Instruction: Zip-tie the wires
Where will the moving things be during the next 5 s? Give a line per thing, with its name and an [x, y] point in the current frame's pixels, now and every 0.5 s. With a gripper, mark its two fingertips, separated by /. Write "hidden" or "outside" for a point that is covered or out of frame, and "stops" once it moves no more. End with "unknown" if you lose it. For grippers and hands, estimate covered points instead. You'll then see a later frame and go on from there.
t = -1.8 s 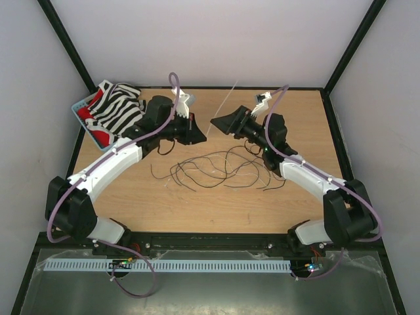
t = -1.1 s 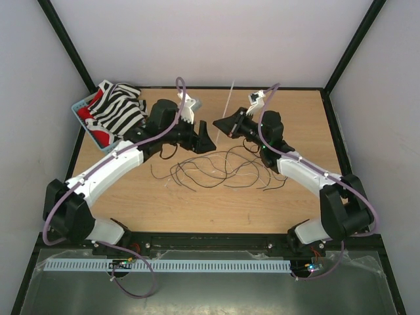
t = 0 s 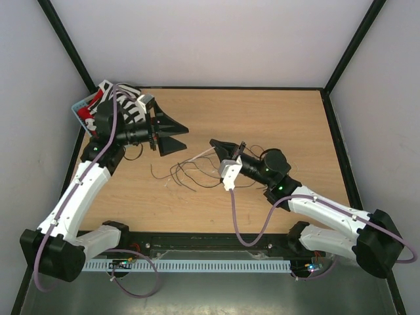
white zip tie: [205, 153] [208, 151] [206, 136] [203, 126] [201, 130] [200, 136] [202, 138] [217, 123] [219, 140] [209, 155] [206, 158]
robot's left gripper: [187, 146]/[188, 130] [206, 158]/[208, 151] [209, 153]/[209, 152] [202, 135]/[203, 135] [200, 146]/[201, 146] [198, 149]/[199, 149] [201, 149]/[201, 150] [197, 146]/[205, 152] [177, 127]/[182, 128] [198, 135]/[199, 137] [208, 137]/[209, 139]
robot's right gripper: [210, 141]/[210, 141] [211, 140]/[211, 140] [209, 146]/[216, 132] [216, 159]/[233, 138] [203, 153]/[213, 142] [201, 142]/[208, 133] [196, 139]/[197, 136] [206, 131]/[206, 131] [213, 147]/[213, 147] [205, 165]/[205, 165] [202, 169]/[202, 169]

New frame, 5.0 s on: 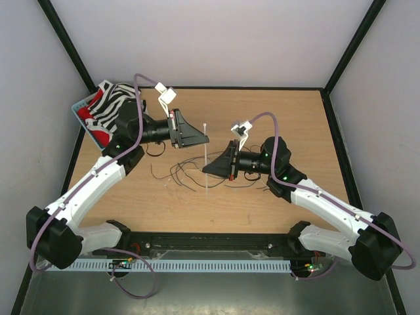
white zip tie: [205, 158] [207, 148] [201, 125] [198, 121] [201, 137] [204, 149] [204, 155] hidden hidden [202, 160] [202, 161]
robot's left gripper: [208, 137]/[209, 139] [206, 124]/[206, 124] [197, 105]/[197, 105] [198, 101]/[198, 101] [203, 127]/[204, 127] [207, 140]/[207, 140] [207, 147]/[207, 148] [206, 150]/[206, 150] [210, 158]/[210, 158] [207, 155]/[207, 155] [206, 157]/[206, 157]
robot's right gripper: [202, 169]/[202, 169] [213, 161]/[217, 156] [237, 161]/[254, 150] [239, 165]/[257, 153] [237, 171]/[252, 156] [223, 191]/[235, 174] [213, 203]/[222, 185] [203, 188]/[213, 171] [194, 168]/[205, 153] [195, 181]/[205, 164] [197, 184]/[202, 173]

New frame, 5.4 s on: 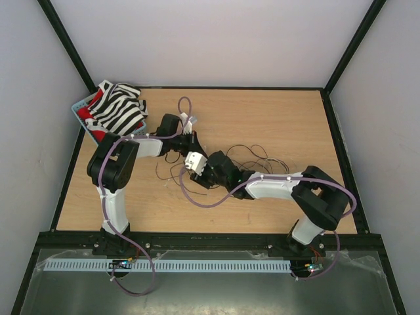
robot's right gripper: [196, 178]/[201, 166] [197, 174]/[199, 169] [198, 169]/[198, 169] [184, 172]/[184, 172] [177, 184]/[178, 178] [189, 182]/[194, 166] [206, 194]/[213, 183] [205, 204]/[214, 195] [199, 191]/[209, 183] [202, 187]/[205, 184] [210, 188]/[210, 188]

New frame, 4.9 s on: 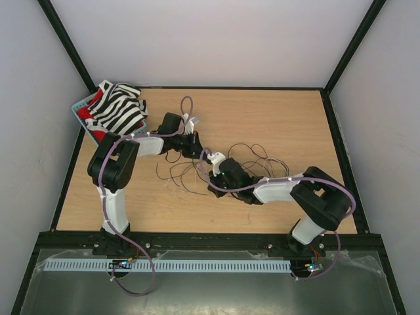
white zip tie: [206, 163] hidden hidden hidden [213, 161] [213, 161] [213, 162] [215, 162] stops
robot's left gripper: [207, 157]/[207, 157] [208, 154]/[208, 154] [210, 156]/[211, 156] [213, 156]/[214, 156] [214, 156]/[214, 156] [215, 156]/[215, 156] [216, 156]/[216, 156] stops
robot's right gripper: [209, 188]/[209, 188] [216, 183]/[216, 183] [214, 173]/[214, 173] [216, 171]/[216, 171] [217, 169]/[217, 169] [217, 160]/[217, 160] [220, 161]/[220, 161] [220, 160]/[220, 160] [220, 158]/[220, 158] stops

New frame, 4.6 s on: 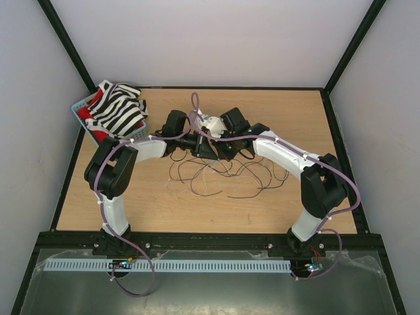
robot's right gripper: [220, 157]/[220, 157] [221, 156]/[221, 156] [221, 155]/[221, 155] [222, 154]/[223, 153] [229, 149]/[242, 142] [229, 146]/[238, 144] [229, 146]/[237, 146] [226, 147]/[233, 149] [224, 145]/[229, 146] [224, 146]/[228, 147] [226, 144]/[232, 145]

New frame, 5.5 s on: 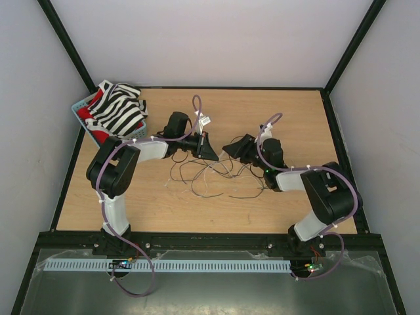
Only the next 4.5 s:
white zip tie: [218, 160] [218, 160] [218, 160] [218, 159] [217, 161] [215, 163] [217, 169] stops
robot's left gripper: [219, 159]/[219, 159] [219, 159]/[219, 159] [219, 159]/[219, 159] [217, 157]/[217, 157] [213, 156]/[213, 156] [214, 156]/[215, 157] [218, 166]/[218, 166] stops
robot's right gripper: [224, 147]/[231, 150] [222, 145]/[227, 148] [224, 146]/[224, 146] [227, 148]/[227, 148] [222, 155]/[222, 155] [217, 171]/[217, 171] [219, 177]/[219, 177] stops

